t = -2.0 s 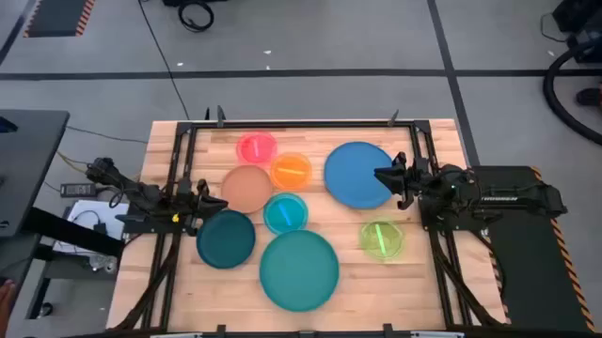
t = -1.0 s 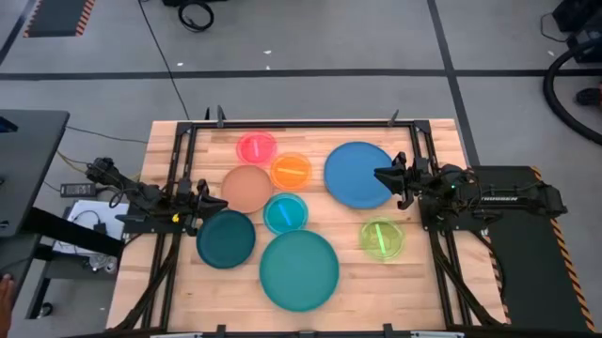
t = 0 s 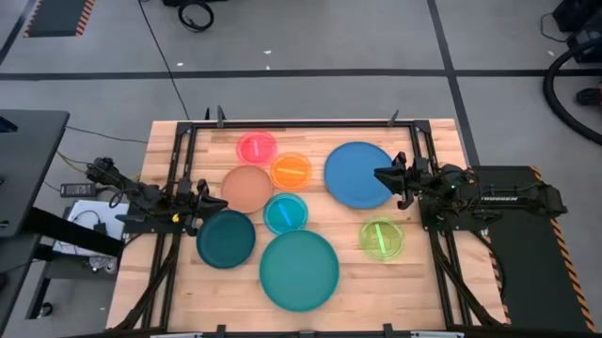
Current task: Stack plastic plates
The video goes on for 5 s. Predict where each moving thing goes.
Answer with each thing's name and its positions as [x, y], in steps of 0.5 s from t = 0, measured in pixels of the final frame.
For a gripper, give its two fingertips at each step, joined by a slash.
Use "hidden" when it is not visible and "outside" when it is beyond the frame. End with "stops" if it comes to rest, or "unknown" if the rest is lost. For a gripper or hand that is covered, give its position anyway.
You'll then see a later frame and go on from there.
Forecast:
robot's left gripper: [228, 203]/[228, 205] [228, 203]/[228, 205] [228, 203]/[228, 205] [227, 202]/[226, 203] [216, 187]/[216, 189] [219, 175]/[219, 177] [228, 177]/[228, 178] [237, 184]/[237, 185] [243, 196]/[244, 205] stops
robot's right gripper: [374, 173]/[374, 170] [374, 173]/[374, 170] [374, 173]/[374, 170] [374, 173]/[374, 170] [375, 172]/[374, 168] [377, 166]/[377, 163] [365, 172]/[365, 169] [350, 183]/[350, 180] [334, 204]/[334, 200] [325, 245]/[325, 240] [334, 290]/[330, 284]

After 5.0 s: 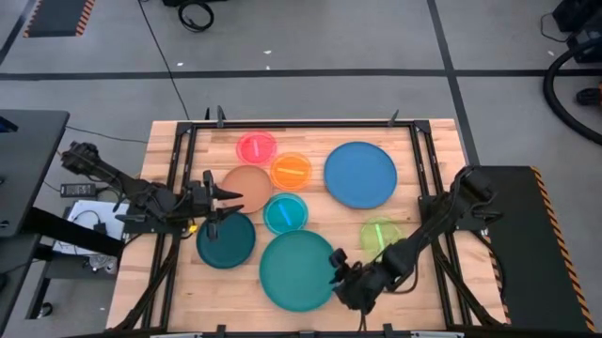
large teal plate: [299, 270] [299, 270] [300, 270] [300, 243] [317, 216] [345, 188] [361, 172] stops
small translucent blue plate: [285, 213] [285, 213] [285, 213] [290, 202] [293, 197] stops
small translucent orange plate: [291, 172] [291, 172] [291, 172] [294, 161] stops
robot's left gripper: [243, 195]/[244, 205] [244, 184]/[246, 193] [244, 184]/[246, 193] [244, 185]/[247, 193] [244, 185]/[247, 193] [244, 185]/[247, 193] [244, 183]/[246, 192] [243, 177]/[247, 188] [247, 189]/[249, 200] [244, 186]/[248, 195] [241, 201]/[243, 210]
robot's right gripper: [334, 290]/[330, 284] [339, 288]/[332, 279] [335, 280]/[332, 277] [329, 275]/[328, 274] [340, 220]/[340, 219] [352, 199]/[352, 198] [357, 199]/[358, 198] [354, 209]/[356, 201] [346, 216]/[349, 208] [316, 231]/[316, 222] [291, 236]/[290, 227]

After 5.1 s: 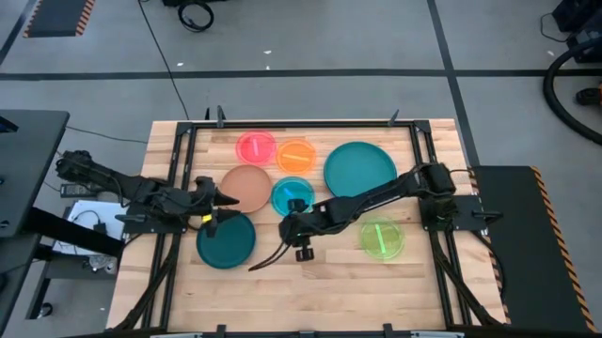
dark teal plate: [226, 239] [226, 239] [226, 239] [226, 239] [229, 235] [234, 227] [243, 219] [260, 201] [293, 174] [331, 160] [357, 167]
robot's left gripper: [239, 203]/[241, 212] [237, 209]/[237, 220] [237, 209]/[237, 219] [236, 206]/[237, 217] [237, 206]/[238, 216] [237, 206]/[238, 216] [237, 197]/[239, 207] [237, 191]/[240, 201] stops
robot's right gripper: [286, 240]/[285, 231] [264, 257]/[261, 248] [256, 257]/[251, 249] [255, 250]/[250, 244] [259, 243]/[255, 238] [258, 244]/[257, 243] [262, 241]/[262, 240] [277, 228]/[277, 227] [296, 199]/[296, 198] [324, 185]/[324, 184] [346, 185]/[347, 184]

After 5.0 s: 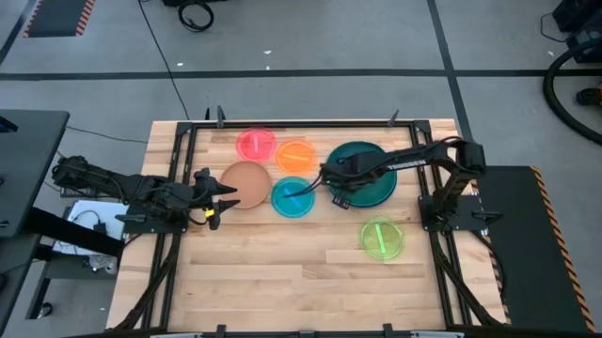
robot's right gripper: [346, 185]/[347, 184] [345, 194]/[346, 192] [338, 198]/[341, 192] [302, 205]/[303, 197] [278, 212]/[277, 204] [268, 209]/[266, 201] [255, 196]/[254, 187] [251, 204]/[249, 196] [242, 211]/[241, 203] [236, 220]/[233, 213] [238, 223]/[234, 213]

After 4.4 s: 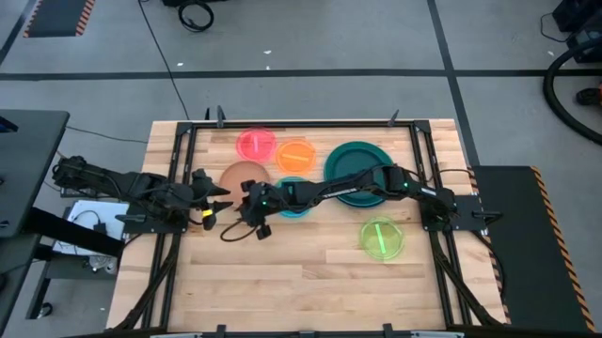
salmon plate: [245, 184] [245, 184] [245, 184] [246, 183] [248, 182] [247, 186] [255, 180] [281, 168] [307, 160] [329, 153] [352, 163]
robot's right gripper: [237, 220]/[235, 212] [237, 222]/[234, 214] [239, 223]/[235, 211] [253, 206]/[250, 197] [256, 204]/[255, 201] [256, 213]/[256, 212] [258, 207]/[257, 206] [283, 197]/[283, 196] [303, 180]/[303, 179] [318, 178]/[318, 177] [337, 183]/[337, 182]

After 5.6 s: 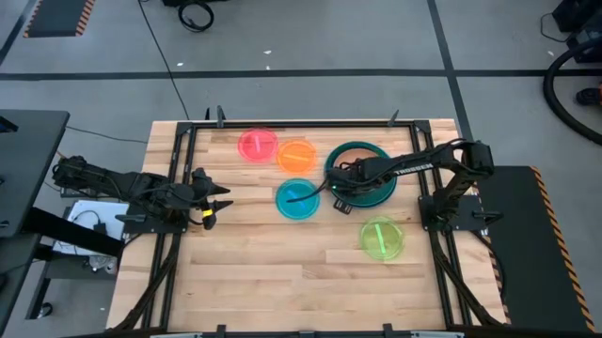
small translucent blue plate: [297, 199] [297, 199] [297, 199] [297, 199] [297, 199] [297, 199] [297, 199] [299, 196] [295, 198] [312, 176] [352, 170]
robot's right gripper: [345, 191]/[345, 190] [342, 194]/[345, 187] [330, 191]/[334, 183] [313, 203]/[314, 195] [304, 222]/[302, 213] [303, 223]/[300, 216] [308, 220]/[305, 213] [309, 216]/[309, 215] [307, 217]/[307, 217] [316, 200]/[316, 200] [343, 184]/[344, 183]

